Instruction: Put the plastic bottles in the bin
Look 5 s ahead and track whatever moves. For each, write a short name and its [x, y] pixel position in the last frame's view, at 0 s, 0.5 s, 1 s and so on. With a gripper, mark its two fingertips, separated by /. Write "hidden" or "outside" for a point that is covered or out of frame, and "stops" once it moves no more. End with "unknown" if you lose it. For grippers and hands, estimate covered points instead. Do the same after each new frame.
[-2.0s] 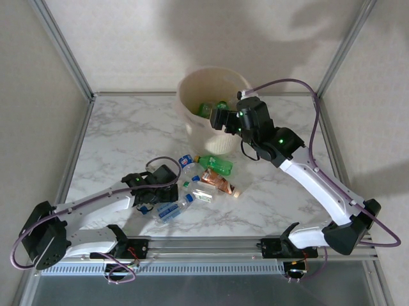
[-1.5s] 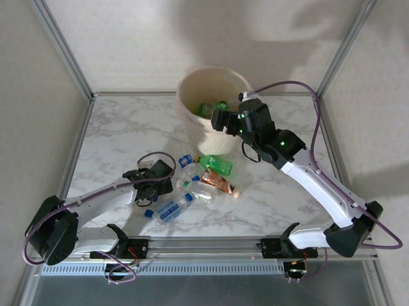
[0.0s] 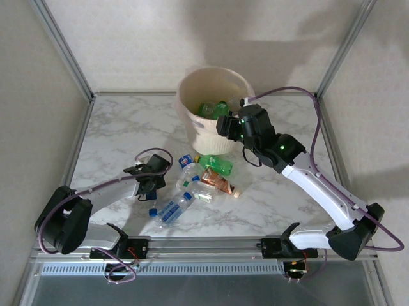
small clear bottle with blue label: [151, 191] [150, 160] [157, 117] [175, 98] [193, 91] [199, 94] [196, 103] [194, 107] stops
robot's left gripper: [141, 179]/[154, 176] [139, 149]/[152, 145] [138, 101]/[152, 94] [169, 77]/[180, 71] [187, 73]/[198, 66] [187, 75]/[201, 64] [161, 85]/[178, 73] [154, 156]/[176, 155] [165, 187]/[187, 192] [160, 196]/[182, 200] [160, 197]/[179, 200]
robot's right gripper: [223, 119]/[240, 121] [225, 118]/[242, 120] [230, 119]/[247, 122] [232, 126]/[248, 128] [228, 130]/[244, 132] [228, 130]/[243, 132] [228, 130]/[244, 132] [224, 128]/[243, 131] stops

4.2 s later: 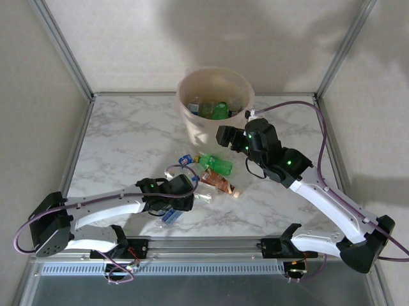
clear water bottle with blue cap: [173, 210] [171, 211] [171, 213] [166, 211] [165, 211] [164, 211] [163, 203] [164, 174] [168, 151] [172, 147] [175, 144]
robot's left gripper: [163, 190]/[185, 195] [160, 196]/[181, 200] [160, 198]/[177, 200] [156, 189]/[171, 189] [150, 190]/[171, 189] [153, 198]/[170, 198] [153, 192]/[167, 190] [150, 160]/[163, 155] [160, 142]/[167, 133] [166, 137]/[171, 127] [169, 137]/[173, 127]
robot's right gripper: [222, 128]/[242, 131] [222, 128]/[242, 131] [222, 128]/[242, 131] [222, 128]/[242, 131] [221, 128]/[242, 131] [221, 128]/[242, 131] [221, 128]/[241, 131] [202, 136]/[223, 134] [170, 156]/[193, 143] [168, 156]/[189, 144] [170, 154]/[187, 145]

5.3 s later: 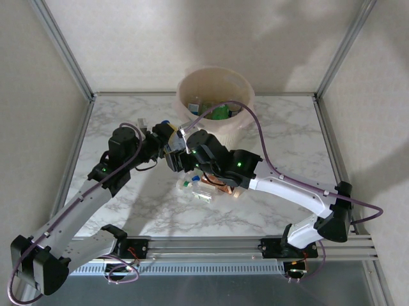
clear water bottle with blue cap: [177, 142] [178, 141] [184, 132] [200, 110] [215, 88] [216, 89] [215, 92] stops
robot's left gripper: [169, 136]/[172, 126] [169, 134]/[172, 123] [165, 131]/[170, 114] [152, 129]/[162, 114] [152, 145]/[163, 130] [151, 152]/[163, 137] [152, 157]/[164, 143] [161, 163]/[174, 151] [171, 160]/[186, 151] [173, 160]/[190, 153] [175, 163]/[187, 158]
robot's right gripper: [169, 153]/[186, 144] [171, 151]/[185, 144] [178, 144]/[191, 138] [208, 96]/[224, 92] [216, 91]/[230, 85] [224, 94]/[247, 86] [208, 107]/[232, 98] [202, 133]/[222, 127] [201, 133]/[221, 128] [202, 135]/[222, 130] [203, 136]/[222, 131]

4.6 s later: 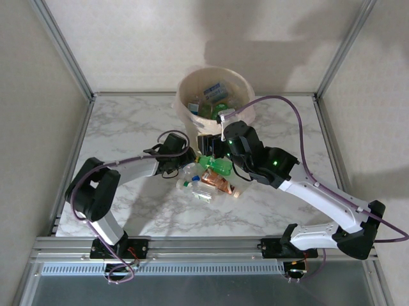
clear Pepsi bottle: [187, 164] [182, 164] [180, 159] [179, 151] [181, 123] [191, 94] [203, 88] [206, 103] [205, 110] stops
robot's left gripper: [173, 161]/[190, 154] [175, 163]/[187, 158] [172, 158]/[183, 153] [168, 142]/[180, 138] [174, 127]/[187, 126] [184, 82]/[195, 77] [191, 83]/[203, 75] [188, 85]/[204, 74] [156, 81]/[172, 69] [139, 135]/[153, 123] [146, 153]/[157, 142]
robot's right gripper: [202, 135]/[222, 130] [203, 137]/[222, 132] [205, 137]/[224, 133] [205, 133]/[225, 129] [212, 126]/[230, 124] [223, 122]/[241, 123] [228, 127]/[246, 127] [228, 127]/[246, 128] [224, 131]/[242, 131] [207, 167]/[226, 163] [212, 174]/[230, 171]

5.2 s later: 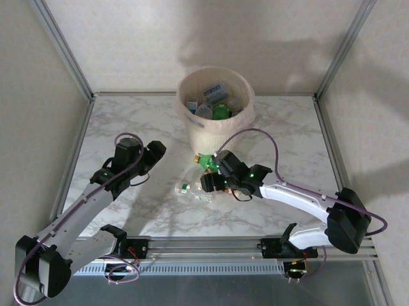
clear bottle with green cap: [197, 191] [197, 191] [197, 191] [196, 189] [196, 187] [191, 181] [186, 165] [199, 116] [218, 88] [230, 92] [233, 100]
robot's right gripper: [205, 180]/[223, 175] [193, 185]/[209, 176] [192, 191]/[207, 181] [193, 197]/[207, 187] [194, 198]/[206, 189] [191, 194]/[202, 186] [185, 174]/[197, 167] [188, 141]/[202, 135] [219, 84]/[234, 83] [225, 94]/[243, 93] [226, 92]/[248, 92]

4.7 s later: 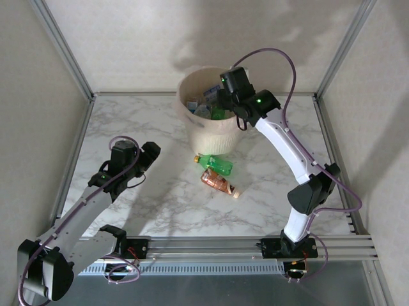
brown coffee bottle: [219, 182] [219, 182] [219, 182] [219, 182] [218, 183] [216, 185] [215, 187] [207, 168] [200, 149] [201, 120] [208, 85]
robot's right gripper: [225, 95]/[245, 95] [215, 110]/[240, 107] [210, 171]/[230, 163] [211, 181]/[231, 175] [212, 188]/[232, 182] [211, 192]/[227, 186] [212, 194]/[225, 189] [207, 194]/[218, 190] [193, 168]/[204, 164] [197, 107]/[210, 106] [202, 82]/[214, 86]

